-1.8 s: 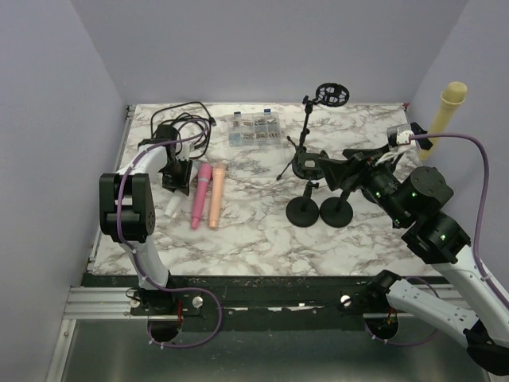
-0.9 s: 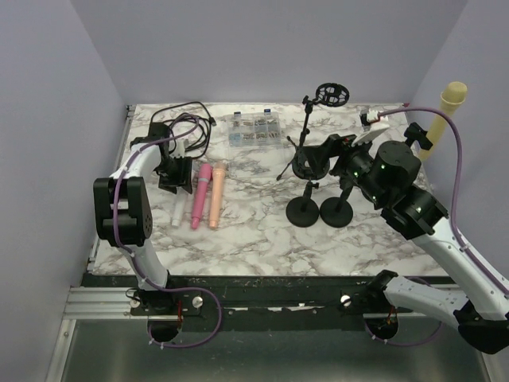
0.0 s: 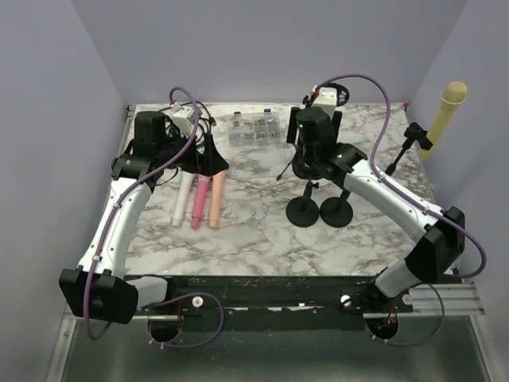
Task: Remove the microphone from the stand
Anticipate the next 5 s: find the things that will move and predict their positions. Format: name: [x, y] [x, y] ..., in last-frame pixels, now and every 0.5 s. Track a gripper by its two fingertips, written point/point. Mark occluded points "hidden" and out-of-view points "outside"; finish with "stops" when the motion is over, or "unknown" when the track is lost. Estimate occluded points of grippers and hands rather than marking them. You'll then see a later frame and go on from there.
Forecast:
black tripod stand with ring shock mount: [310, 131] [310, 131] [310, 131] [313, 128] [317, 114] [296, 109] [271, 143] [255, 173] [254, 185] stops
robot's left gripper: [207, 159]/[228, 164] [213, 158]/[232, 164] [214, 159]/[233, 165] [208, 158]/[229, 163] [206, 154]/[228, 161] [205, 152]/[227, 156] [190, 152]/[211, 152] [206, 165]/[220, 162] [227, 185]/[235, 181] [249, 197]/[251, 188] [255, 193]/[255, 187]
robot's right gripper: [296, 127]/[322, 129] [294, 116]/[315, 120] [306, 118]/[311, 118] [309, 118]/[311, 118] [310, 108]/[312, 108] [302, 99]/[303, 99] [265, 134]/[265, 132] [260, 168]/[260, 167] [259, 183]/[259, 181] stops

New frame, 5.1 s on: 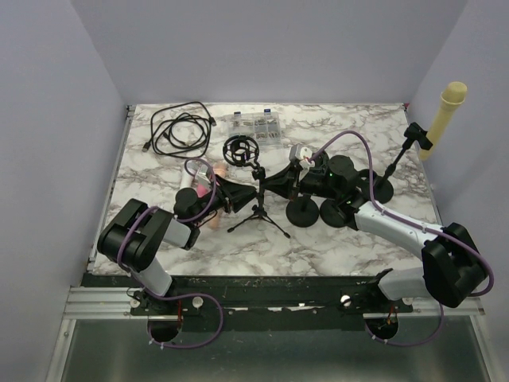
black tripod stand with ring shock mount: [255, 186] [255, 185] [257, 181] [258, 181] [258, 181] [243, 193] [243, 193] [242, 192] stops
robot's left gripper: [255, 192]/[255, 186] [256, 193]/[257, 189] [257, 189]/[258, 186] [255, 193]/[258, 189] [259, 193]/[262, 188] [241, 211]/[250, 196] [229, 209]/[237, 191] [224, 204]/[230, 192] [242, 214]/[245, 200] [245, 199]/[246, 189] [251, 197]/[251, 195]
robot's right gripper: [263, 183]/[263, 181] [263, 182]/[263, 181] [264, 180]/[265, 179] [260, 189]/[260, 189] [260, 190]/[264, 180] [257, 194]/[268, 175] [239, 202]/[256, 185] [242, 184]/[248, 180] [241, 185]/[244, 182] stops

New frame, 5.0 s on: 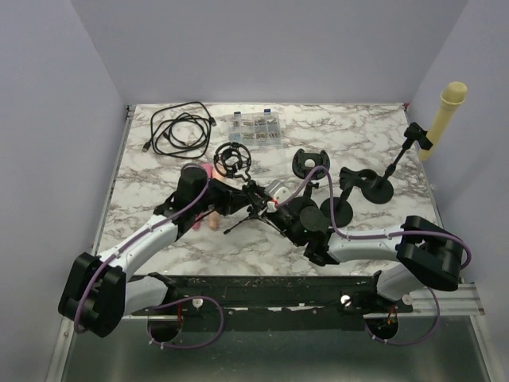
black tripod stand with ring shock mount: [245, 189] [247, 186] [247, 190] [249, 195] [250, 202] stops
robot's left gripper: [252, 198]/[252, 195] [247, 203]/[250, 200] [242, 221]/[253, 203] [216, 220]/[229, 198] [201, 206]/[218, 193] [197, 154]/[218, 153] [202, 151]/[222, 156] [202, 151]/[223, 159] [205, 153]/[225, 161] [206, 154]/[226, 162] [217, 155]/[233, 162]
robot's right gripper: [243, 187]/[245, 185] [238, 196]/[240, 193] [243, 199]/[245, 196] [244, 195]/[246, 193] [244, 205]/[264, 182] [275, 180]/[302, 162] [338, 131]/[376, 131] [406, 102]/[443, 117] [422, 97]/[457, 112] [428, 100]/[456, 112] [431, 112]/[443, 116]

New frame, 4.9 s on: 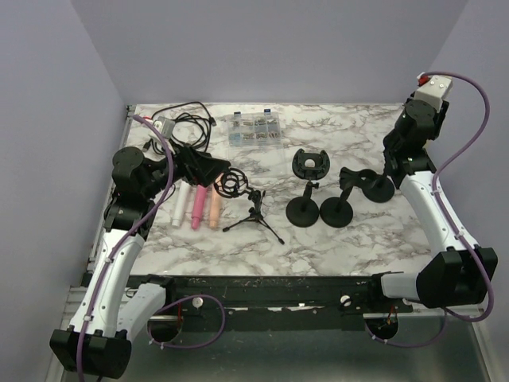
yellow microphone: hidden [433, 136] [431, 140] [428, 145] [427, 146] [427, 146] [430, 142] [462, 116] [478, 113] [474, 118] [468, 119]
black round-base stand with spring clip: [394, 163] [390, 182] [387, 190] stops
robot's left gripper: [212, 154]/[229, 161] [258, 162]/[269, 179] [340, 151]/[350, 171] [375, 144]/[380, 166] [391, 146]/[394, 171] [399, 153]/[400, 175] [399, 157]/[400, 162] [399, 155]/[400, 162] [406, 164]/[407, 172] [404, 164]/[406, 173] [392, 163]/[401, 189]
robot's right gripper: [431, 110]/[443, 114] [433, 127]/[447, 131] [426, 141]/[439, 145] [422, 139]/[436, 143] [419, 138]/[433, 142] [418, 138]/[432, 142] [419, 137]/[433, 141] [460, 90]/[477, 96] [472, 92]/[489, 98] [465, 99]/[481, 105] [458, 101]/[473, 106]

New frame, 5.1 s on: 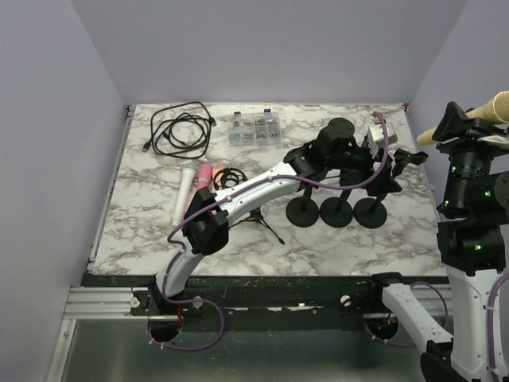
yellow microphone: [466, 119] [405, 110] [299, 149] [260, 169] [254, 168] [229, 163] [186, 167] [165, 180] [168, 187] stops
robot's left gripper: [391, 161]/[401, 187] [328, 152]/[334, 177] [244, 163]/[262, 188] [241, 184]/[254, 194] [250, 189]/[256, 194] [220, 180]/[228, 185] [170, 195]/[179, 196] [158, 194]/[166, 195] [163, 201]/[170, 201] stops
robot's right gripper: [453, 101]/[469, 106] [370, 103]/[380, 102] [275, 148]/[278, 146] [236, 170]/[239, 168] [232, 172]/[235, 169] [257, 158]/[276, 150] [306, 158]/[330, 147] [350, 166]/[376, 155] [365, 169]/[392, 159] [359, 167]/[385, 158] [352, 164]/[378, 155]

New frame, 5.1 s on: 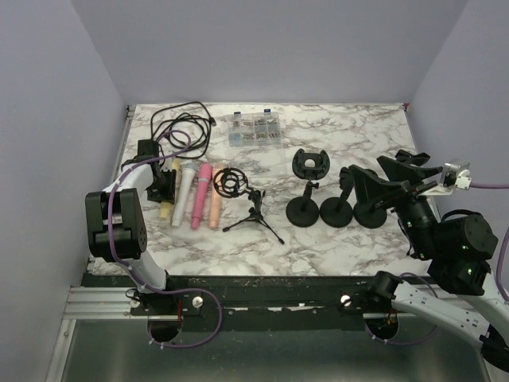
black round-base stand with spring clip: [387, 189] [387, 189] [387, 189] [387, 189] [387, 189] [387, 189] [387, 189] [385, 192] [382, 196] stops
robot's left gripper: [164, 201]/[173, 201] [163, 200]/[174, 200] [159, 174]/[172, 173] [186, 156]/[205, 159] [203, 162]/[221, 172] [209, 164]/[227, 179] [213, 167]/[231, 183] [214, 168]/[231, 185] [214, 169]/[232, 186] [214, 169]/[232, 186] [193, 165]/[220, 187]
robot's right gripper: [352, 164]/[378, 155] [350, 163]/[377, 156] [362, 152]/[396, 149] [362, 149]/[401, 149] [373, 130]/[411, 133] [389, 133]/[418, 139] [401, 150]/[416, 153] [392, 161]/[405, 165] [384, 171]/[396, 175] [387, 140]/[405, 146] [391, 138]/[416, 139]

